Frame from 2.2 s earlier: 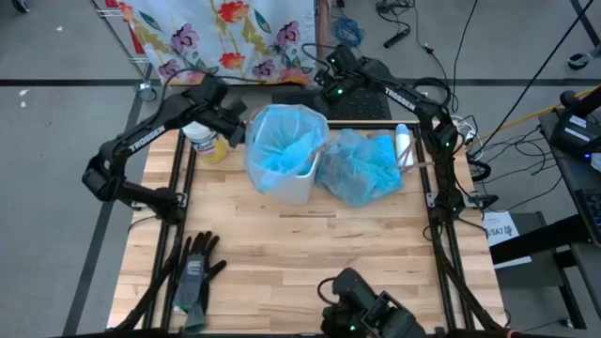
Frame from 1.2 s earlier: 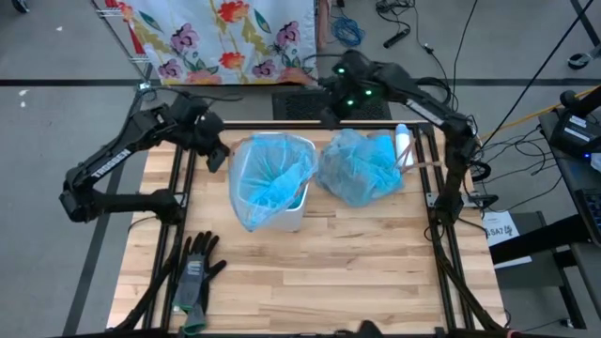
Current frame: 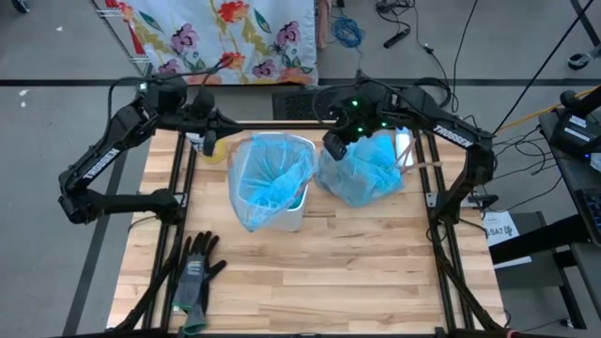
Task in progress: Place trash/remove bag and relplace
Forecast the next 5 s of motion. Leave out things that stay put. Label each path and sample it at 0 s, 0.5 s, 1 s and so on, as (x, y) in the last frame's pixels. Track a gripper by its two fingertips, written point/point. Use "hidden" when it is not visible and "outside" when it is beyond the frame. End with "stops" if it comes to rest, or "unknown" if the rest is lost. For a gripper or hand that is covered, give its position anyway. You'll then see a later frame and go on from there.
empty blue trash bag: (270, 178) (270, 178) (270, 180) (269, 181) (269, 181) (270, 181) (270, 177) (271, 165) stops
robot's left gripper: (242, 128)/(242, 128) (246, 126)/(248, 131) (252, 138)/(254, 142) (253, 139)/(254, 144) (252, 141)/(253, 145) (250, 143)/(252, 147) (251, 144)/(251, 144) (248, 129)/(248, 129) (242, 142)/(242, 142) (242, 149)/(242, 150) (243, 144)/(246, 149)
robot's right gripper: (324, 139)/(324, 138) (319, 144)/(323, 141) (319, 152)/(322, 149) (314, 157)/(317, 154) (315, 161)/(318, 159) (316, 166)/(316, 166) (316, 161)/(316, 160) (318, 144)/(318, 144) (323, 153)/(323, 153) stops

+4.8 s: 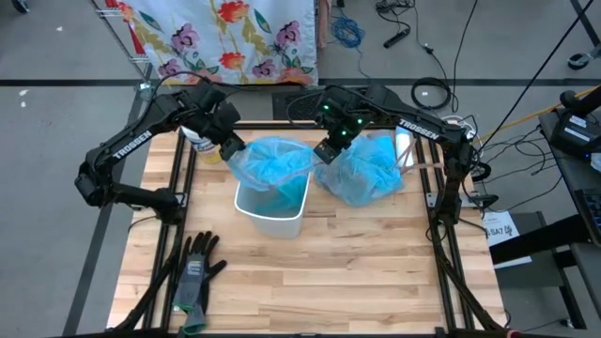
empty blue trash bag: (273, 167) (272, 167) (273, 167) (273, 167) (273, 169) (272, 171) (270, 172) (270, 177) (272, 181) (275, 186) (275, 188)
robot's left gripper: (243, 145)/(245, 149) (241, 138)/(244, 144) (229, 131)/(231, 139) (225, 148)/(224, 158) (234, 156)/(232, 166) (236, 169)/(233, 179) (237, 176)/(233, 187) (234, 191)/(234, 191) (232, 205)/(232, 205) (232, 220)/(232, 220) (237, 217)/(237, 217)
robot's right gripper: (323, 156)/(325, 153) (327, 145)/(332, 141) (327, 156)/(330, 149) (313, 174)/(313, 165) (306, 173)/(305, 164) (302, 181)/(301, 173) (300, 186)/(299, 178) (300, 188)/(300, 188) (302, 211)/(302, 211) (296, 232)/(296, 232) (294, 238)/(294, 238)

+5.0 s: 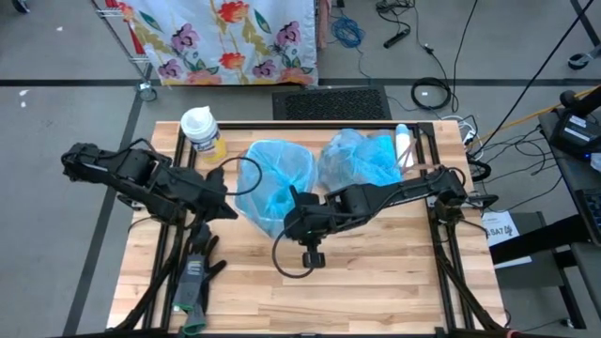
robot's left gripper: (237, 217)/(237, 217) (243, 202)/(243, 202) (248, 194)/(246, 199) (246, 189)/(244, 198) (245, 187)/(243, 196) (241, 185)/(239, 194) (247, 187)/(245, 193) (242, 192)/(242, 193) (230, 208)/(230, 208) (232, 218)/(232, 218) (221, 212)/(221, 212)

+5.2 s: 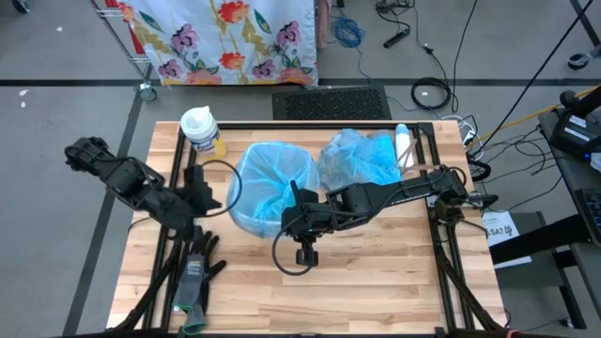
robot's left gripper: (222, 206)/(222, 206) (227, 207)/(227, 208) (235, 211)/(235, 212) (241, 215)/(241, 216) (239, 218)/(239, 219) (235, 216)/(235, 217) (225, 208)/(225, 209) (224, 205)/(224, 206) (222, 197)/(222, 198) (229, 196)/(229, 196) (243, 202)/(243, 202)
robot's right gripper: (288, 234)/(288, 234) (288, 234)/(288, 234) (283, 234)/(283, 234) (283, 234)/(283, 234) (287, 237)/(287, 229) (318, 226)/(319, 221) (329, 243)/(329, 243) (319, 222)/(319, 222) (310, 209)/(310, 209) stops

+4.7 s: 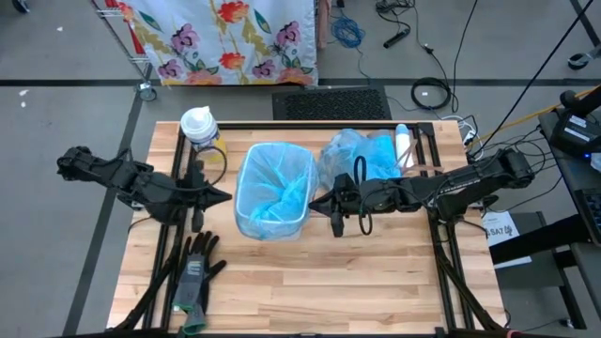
robot's left gripper: (234, 198)/(234, 198) (249, 206)/(249, 207) (250, 210)/(250, 210) (236, 197)/(236, 197) (241, 185)/(241, 186) (253, 189)/(253, 189) (239, 180)/(239, 180) (230, 194)/(230, 195) (238, 204)/(238, 205) stops
robot's right gripper: (309, 204)/(309, 204) (305, 210)/(305, 210) (309, 213)/(309, 213) (324, 196)/(324, 196) (321, 171)/(321, 171) (314, 182)/(314, 182) (336, 186)/(336, 186) (344, 203)/(344, 203) (350, 205)/(350, 205) (357, 202)/(357, 202) (357, 207)/(357, 207)

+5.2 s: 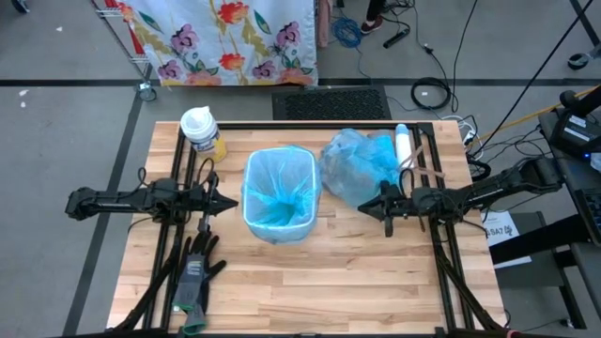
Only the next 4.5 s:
robot's left gripper: (239, 206)/(239, 207) (240, 205)/(239, 206) (240, 203)/(240, 204) (240, 203)/(240, 204) (240, 194)/(240, 195) stops
robot's right gripper: (357, 208)/(357, 208) (366, 212)/(366, 212) (377, 206)/(377, 206) stops

